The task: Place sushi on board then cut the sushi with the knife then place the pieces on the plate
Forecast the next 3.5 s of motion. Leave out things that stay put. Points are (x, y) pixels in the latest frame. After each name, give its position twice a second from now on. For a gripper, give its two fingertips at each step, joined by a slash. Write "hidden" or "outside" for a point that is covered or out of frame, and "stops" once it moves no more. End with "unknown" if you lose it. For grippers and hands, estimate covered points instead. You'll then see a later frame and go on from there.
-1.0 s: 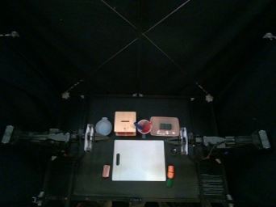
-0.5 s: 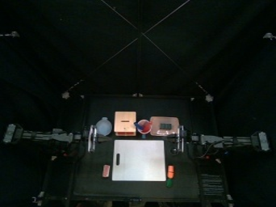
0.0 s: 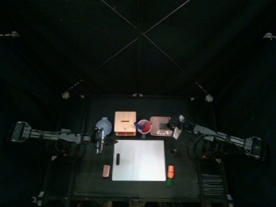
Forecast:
dark green sushi roll: (166, 126) (166, 126) (166, 126) (166, 126) (166, 126) (166, 125) (164, 131) (159, 142)
right gripper: (164, 131)/(167, 121) (162, 132)/(165, 122) (163, 131)/(165, 122) (165, 130)/(166, 123) (165, 129)/(166, 124) (164, 127)/(166, 123) (162, 133)/(165, 129) (158, 144)/(160, 140)

